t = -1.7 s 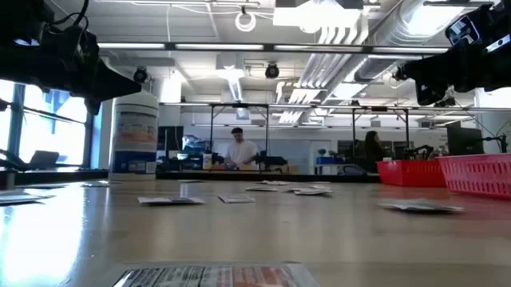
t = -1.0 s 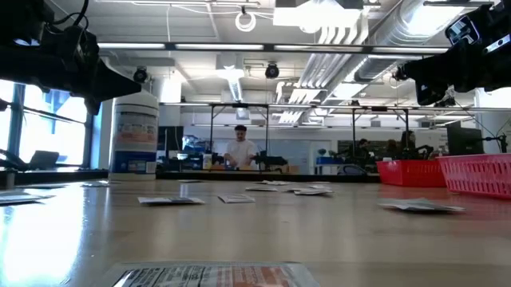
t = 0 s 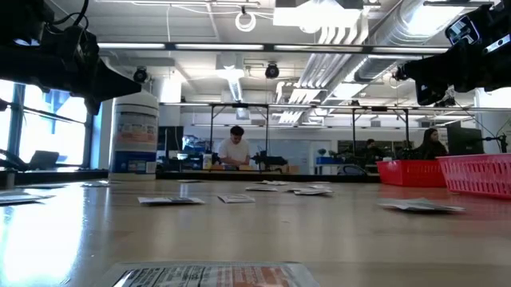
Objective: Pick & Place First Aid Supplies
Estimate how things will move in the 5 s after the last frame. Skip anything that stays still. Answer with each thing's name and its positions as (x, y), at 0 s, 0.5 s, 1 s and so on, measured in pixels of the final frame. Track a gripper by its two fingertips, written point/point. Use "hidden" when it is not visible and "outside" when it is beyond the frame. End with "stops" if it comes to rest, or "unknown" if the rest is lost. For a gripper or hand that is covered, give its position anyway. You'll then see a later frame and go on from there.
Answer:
silver first aid packet: (421, 206) (421, 206) (421, 206) (421, 206) (421, 206) (421, 206) (421, 206) (417, 204) (416, 202) (414, 194) (416, 182)
robot's right gripper: (403, 69)/(402, 70) (403, 69)/(402, 70) (398, 59)/(397, 60) (389, 59)/(389, 59) (377, 43)/(377, 44) (378, 63)/(373, 68) (387, 169)/(375, 173) (385, 207)/(373, 207) (384, 212)/(380, 211) (367, 193)/(366, 193) (382, 167)/(382, 167)

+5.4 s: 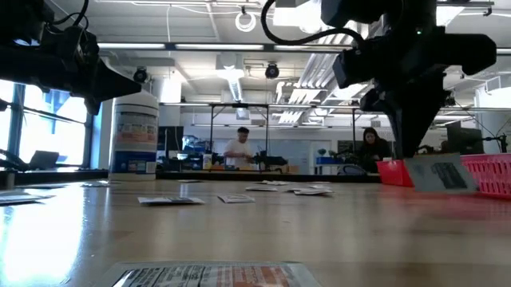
silver first aid packet: (440, 173) (479, 159) (503, 153) (503, 159) hidden hidden hidden hidden hidden hidden hidden
robot's right gripper: (409, 155)/(409, 155) (452, 117)/(452, 117) (493, 150)/(493, 150) (484, 151)/(487, 149) (464, 96)/(467, 98) outside outside outside outside outside outside

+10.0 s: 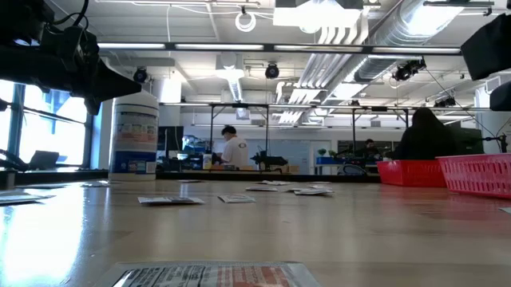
silver first aid packet: (509, 210) (509, 206) (509, 202) (500, 154) hidden hidden hidden hidden hidden hidden hidden
robot's right gripper: outside outside outside outside (503, 111)/(503, 111) (509, 160)/(509, 160) (502, 153)/(506, 152) (368, 82)/(369, 86) (336, 169)/(332, 166) (331, 198)/(324, 193) (324, 199)/(320, 195)

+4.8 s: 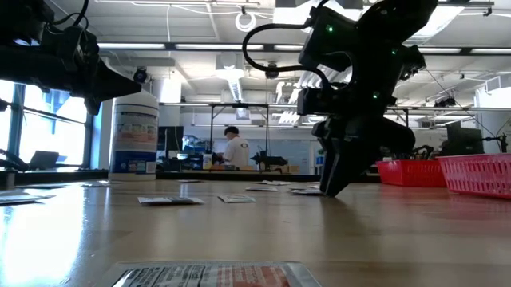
white first aid packet: (310, 192) (309, 192) (309, 192) (312, 192) (315, 191) (316, 191) (317, 191) (318, 189) (312, 189) (335, 150) (380, 117)
robot's right gripper: (328, 201)/(323, 197) (311, 179)/(307, 176) (311, 197)/(307, 194) (309, 198)/(306, 195) (304, 194)/(304, 194) (296, 170)/(296, 170) (295, 180)/(295, 179) (306, 203)/(306, 201) (304, 204)/(304, 204) (310, 123)/(310, 123) (364, 109)/(364, 109)

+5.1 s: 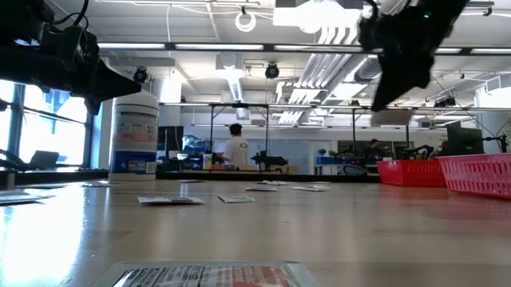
white first aid packet: (392, 117) (494, 147) hidden hidden hidden hidden hidden hidden hidden hidden hidden
white first aid packet: (262, 189) (262, 189) (262, 189) (262, 189) (262, 189) (262, 189) (262, 189) (262, 189) (262, 189) (264, 189) (272, 188)
robot's right gripper: (378, 111)/(378, 111) (475, 147)/(475, 147) (480, 157)/(481, 157) (484, 158)/(487, 157) (398, 99)/(402, 101) (309, 30)/(311, 33) (295, 17)/(295, 21) (219, 96)/(223, 100) (236, 175)/(240, 172) (242, 192)/(244, 189) (241, 172)/(245, 169)

